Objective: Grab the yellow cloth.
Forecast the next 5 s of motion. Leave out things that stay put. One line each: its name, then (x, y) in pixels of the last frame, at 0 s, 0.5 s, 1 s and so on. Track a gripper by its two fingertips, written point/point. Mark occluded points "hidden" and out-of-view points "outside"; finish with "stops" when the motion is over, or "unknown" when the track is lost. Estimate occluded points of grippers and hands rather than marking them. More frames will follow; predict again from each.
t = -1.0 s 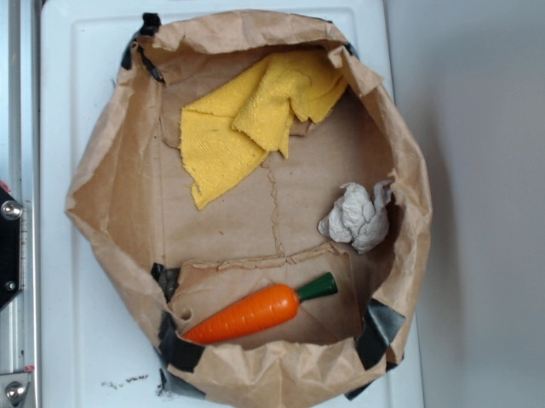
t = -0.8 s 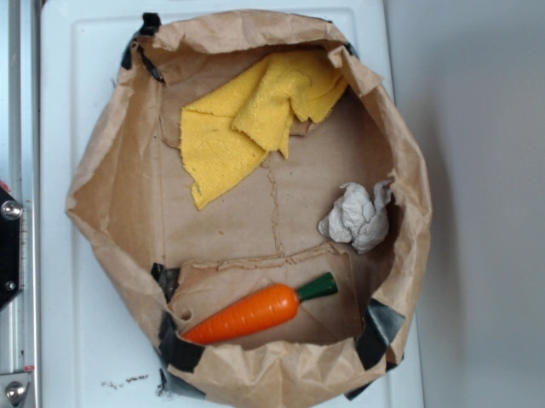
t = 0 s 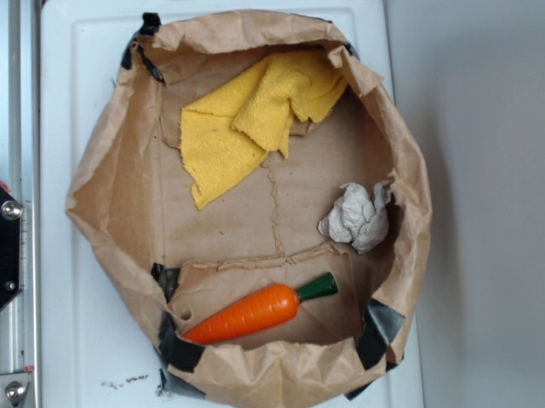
yellow cloth: (254, 118) (254, 118) (254, 118) (254, 118) (254, 118) (254, 118) (254, 118) (257, 117) (262, 122) (278, 123) (290, 136)
gripper: outside (41, 327)/(47, 217) (209, 316)/(209, 204) (275, 242)/(271, 131) (288, 208)/(283, 98) (288, 199)/(283, 92) (288, 172)/(283, 75) (315, 142)/(310, 68) (336, 132)/(332, 98) (337, 124)/(335, 103) (338, 135)/(337, 116)

